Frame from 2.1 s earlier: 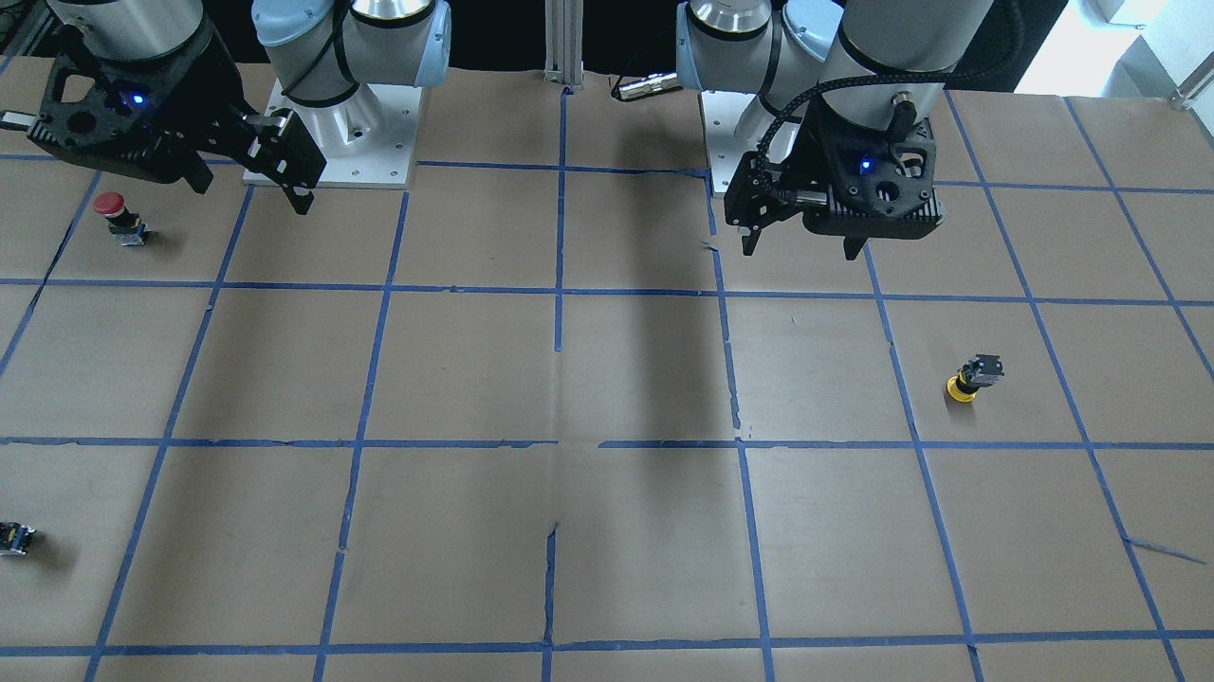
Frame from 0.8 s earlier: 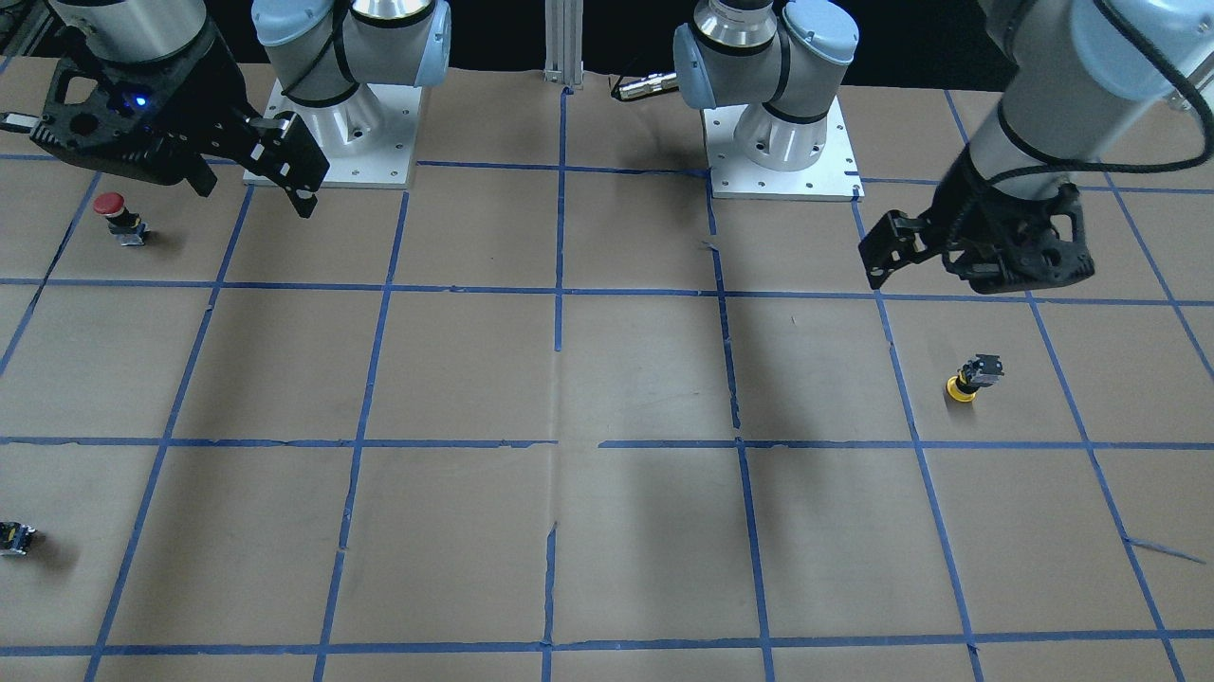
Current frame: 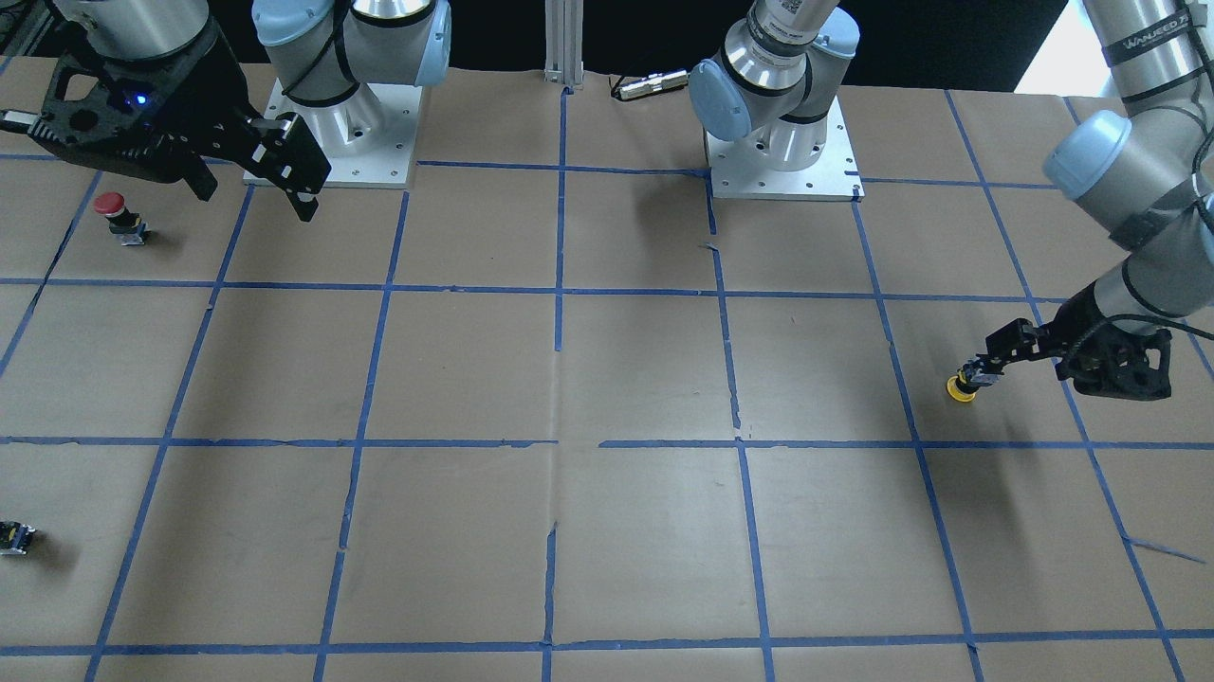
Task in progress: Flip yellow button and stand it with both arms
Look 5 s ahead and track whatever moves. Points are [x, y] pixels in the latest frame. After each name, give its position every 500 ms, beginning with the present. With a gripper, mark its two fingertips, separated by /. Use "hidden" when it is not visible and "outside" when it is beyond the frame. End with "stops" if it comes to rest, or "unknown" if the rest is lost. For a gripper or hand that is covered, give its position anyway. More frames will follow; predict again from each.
yellow push button: [975, 377] [975, 377] [975, 377] [957, 372] [868, 344] [726, 276] [585, 208] [551, 185] [533, 170] [516, 155] [514, 154]
robot's left gripper: [1053, 373]/[988, 367] [1023, 379]/[962, 371] [1005, 376]/[952, 368] [984, 374]/[957, 370] [889, 346]/[865, 336] [720, 303]/[703, 284] [593, 210]/[576, 182] [556, 172]/[537, 137] [537, 165]/[516, 131] [528, 162]/[507, 128] [528, 159]/[506, 126]
robot's right gripper: [308, 216]/[216, 196] [355, 219]/[294, 180] [410, 185]/[362, 139] [432, 166]/[385, 121] [428, 162]/[382, 117] [444, 159]/[400, 115] [454, 167]/[417, 121] [460, 169]/[426, 122] [477, 170]/[448, 120] [487, 179]/[460, 128] [493, 181]/[470, 135]

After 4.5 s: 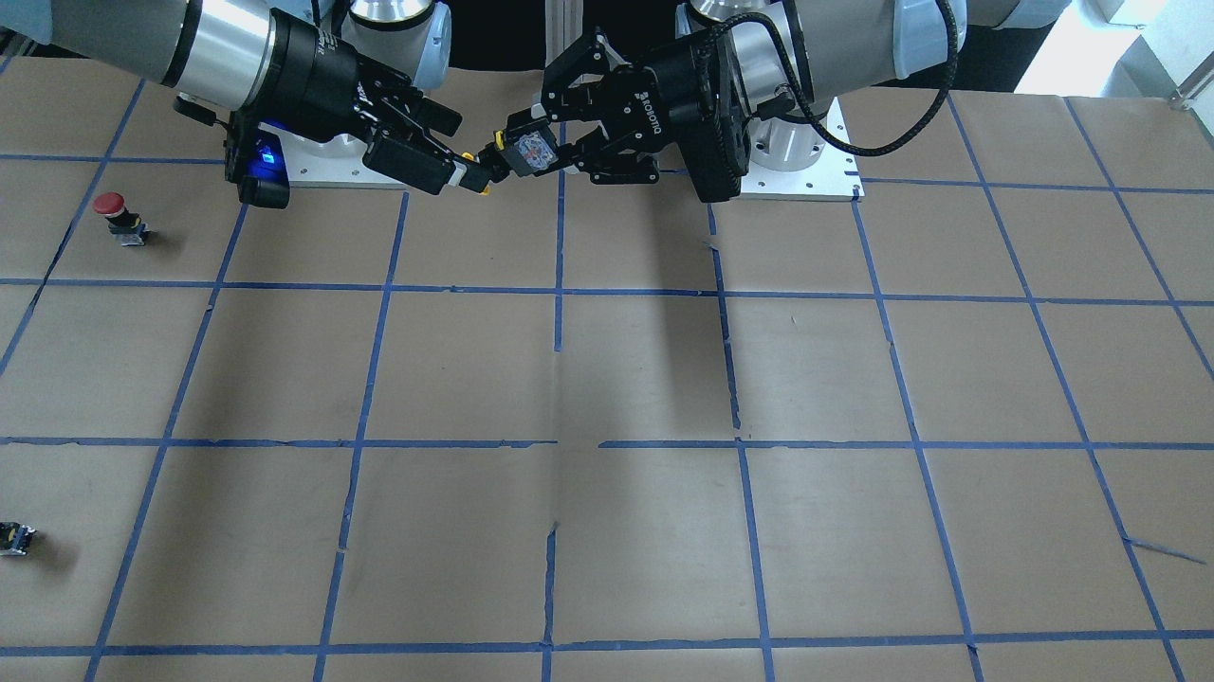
yellow push button: [516, 155] [514, 154] [513, 152] [512, 152] [512, 152] [510, 152] [504, 155] [495, 158] [448, 177] [396, 199] [299, 243]
robot's left gripper: [528, 162]/[507, 128] [528, 160]/[506, 126] [528, 158]/[507, 124] [527, 157]/[506, 124] [527, 157]/[506, 124] [527, 158]/[506, 125] [528, 161]/[505, 127] [550, 177]/[504, 106] [589, 204]/[525, 139] [679, 227]/[597, 192] [807, 254]/[717, 245]
robot's right gripper: [486, 178]/[459, 127] [492, 182]/[468, 135] [496, 183]/[474, 139] [495, 199]/[474, 153] [494, 199]/[477, 158] [493, 193]/[482, 167] [491, 194]/[480, 167] [475, 200]/[465, 173] [435, 212]/[426, 186] [379, 234]/[361, 216] [304, 260]/[276, 250]

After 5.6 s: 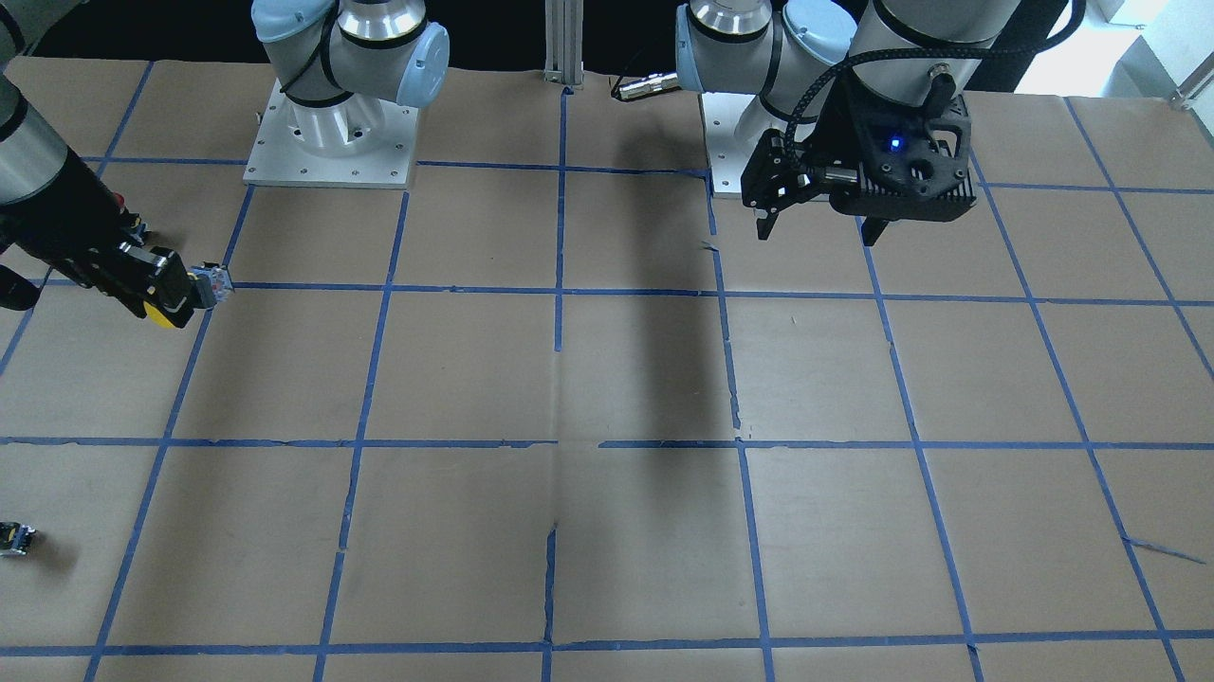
yellow push button: [190, 294] [148, 312] [106, 330] [76, 339] [57, 339] [38, 339] [38, 357] [38, 375] [44, 383] [55, 382] [61, 385]
robot's right gripper: [189, 319]/[155, 312] [126, 337]/[90, 326] [90, 352]/[56, 338] [50, 372]/[18, 353] [30, 365]/[6, 340] [22, 358]/[0, 331] [11, 364]/outside [15, 390]/[0, 361] [24, 398]/[13, 370] [36, 395]/[25, 367] [38, 397]/[27, 369]

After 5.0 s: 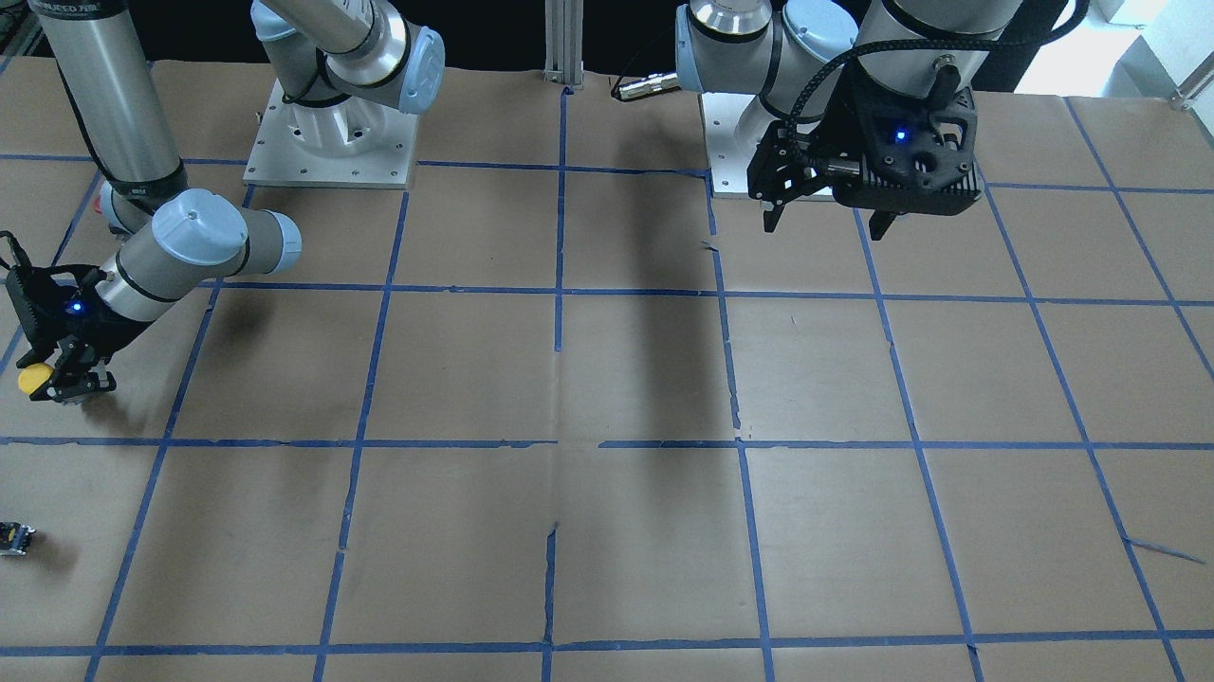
robot's right gripper: [38, 397]/[27, 369] [41, 396]/[30, 369] [46, 399]/[30, 360] [51, 397]/[31, 351] [48, 395]/[17, 334] [18, 373]/outside [1, 371]/outside [67, 357]/[1, 306] [211, 309]/[131, 276] [310, 238]/[224, 219] [339, 212]/[248, 201]

